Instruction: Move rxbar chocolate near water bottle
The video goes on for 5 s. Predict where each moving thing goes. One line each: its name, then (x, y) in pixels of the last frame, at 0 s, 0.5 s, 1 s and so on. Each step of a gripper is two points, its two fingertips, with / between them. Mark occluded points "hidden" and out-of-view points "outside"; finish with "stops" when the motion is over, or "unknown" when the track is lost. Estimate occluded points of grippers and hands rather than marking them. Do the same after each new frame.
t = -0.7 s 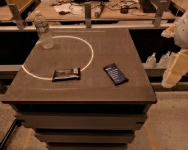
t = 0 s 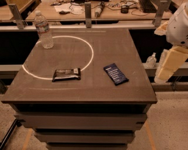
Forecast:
robot gripper: (159, 81)/(156, 32) (133, 74)/(130, 31) (111, 74)/(109, 33) (100, 76)/(98, 36) (101, 76)/(100, 37) (98, 76)/(96, 39) (90, 77)/(91, 42) (82, 79)/(87, 45) (77, 83)/(82, 50) (72, 86)/(77, 56) (70, 84)/(72, 65)

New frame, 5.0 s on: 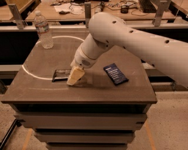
black rxbar chocolate bar: (66, 75) (64, 75) (63, 75) (64, 75) (65, 69) (65, 62) (66, 55) (62, 50) (60, 47) (60, 46) (59, 46)
robot gripper: (70, 84)/(72, 65) (69, 81)/(70, 69) (68, 79)/(69, 70) (69, 79)/(70, 69) (69, 74)/(70, 64) (69, 66)/(70, 56) (70, 59)/(71, 50) (67, 54)/(67, 45) (65, 51)/(65, 42) (65, 50)/(64, 41) (64, 49)/(64, 41)

